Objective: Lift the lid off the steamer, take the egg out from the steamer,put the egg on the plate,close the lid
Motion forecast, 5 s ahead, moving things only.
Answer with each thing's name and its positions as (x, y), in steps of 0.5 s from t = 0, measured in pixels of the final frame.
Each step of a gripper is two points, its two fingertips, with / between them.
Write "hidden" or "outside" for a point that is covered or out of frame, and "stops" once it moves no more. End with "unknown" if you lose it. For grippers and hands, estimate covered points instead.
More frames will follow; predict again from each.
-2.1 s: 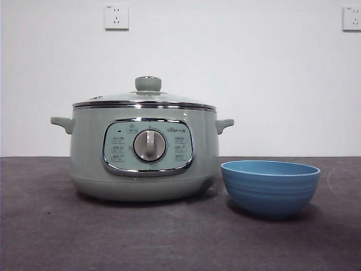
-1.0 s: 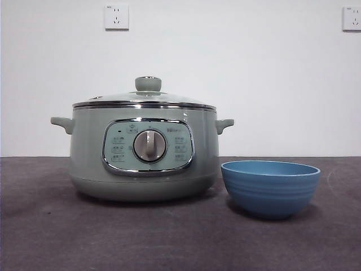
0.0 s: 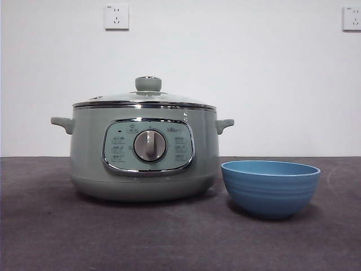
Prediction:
glass steamer lid with knob: (144, 98) (144, 98) (144, 98) (144, 98) (144, 98) (144, 98) (144, 97) (139, 79) (123, 18) hidden hidden
left gripper: outside outside outside (102, 41)/(134, 20) (130, 74)/(166, 64) (135, 92)/(170, 89) (138, 91)/(164, 90) (138, 90)/(164, 89) outside outside outside
right gripper: outside outside outside outside outside outside outside outside outside (189, 19)/(232, 41) (135, 72)/(181, 94)

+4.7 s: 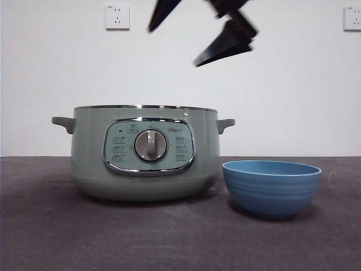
brown egg: hidden hidden hidden hidden hidden (271, 119) (269, 158) hidden hidden hidden hidden
right gripper: (149, 31)/(195, 66) (126, 99)/(172, 112) (124, 147)/(157, 151) (127, 152)/(151, 155) outside (248, 126)/(279, 128) (247, 165)/(276, 167) (246, 194)/(272, 196) (233, 184)/(266, 189) (257, 30)/(300, 52) outside

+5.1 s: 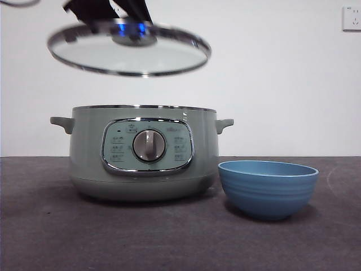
glass steamer lid with knob: (129, 47) (141, 83) (141, 93) (145, 97) stops
left gripper: (124, 30)/(152, 26) (135, 71)/(163, 71) (135, 83)/(162, 84) (138, 89)/(165, 89) (138, 91)/(165, 90) (127, 73)/(164, 66) outside outside outside outside outside

